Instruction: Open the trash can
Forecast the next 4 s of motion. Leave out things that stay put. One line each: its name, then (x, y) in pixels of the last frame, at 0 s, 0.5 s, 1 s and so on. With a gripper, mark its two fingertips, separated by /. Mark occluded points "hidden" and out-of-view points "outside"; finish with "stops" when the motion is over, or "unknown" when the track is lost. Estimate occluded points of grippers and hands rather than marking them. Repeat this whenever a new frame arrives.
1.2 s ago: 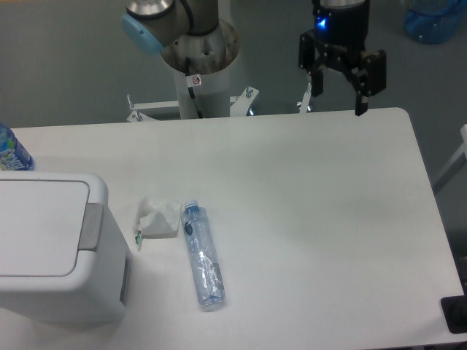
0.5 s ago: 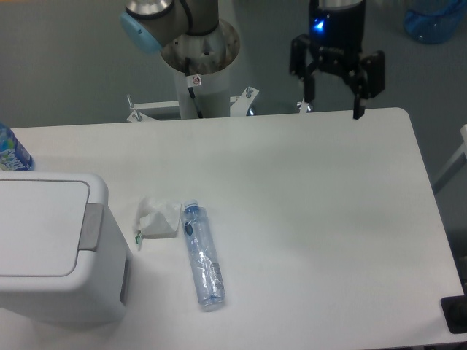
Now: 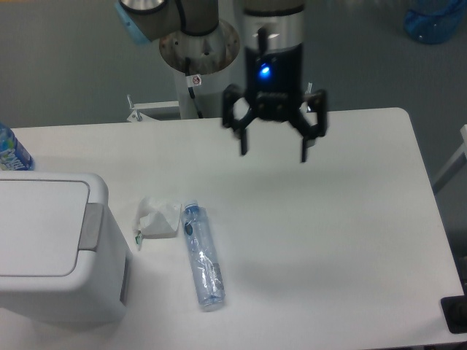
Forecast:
gripper: (300, 161)/(243, 156) (220, 196)/(161, 194) (175, 216)/(115, 212) (157, 226)/(98, 221) (153, 230)/(94, 224) (154, 232)/(95, 227) (154, 234)/(96, 229) (154, 234)/(96, 229) (179, 230)/(117, 227)

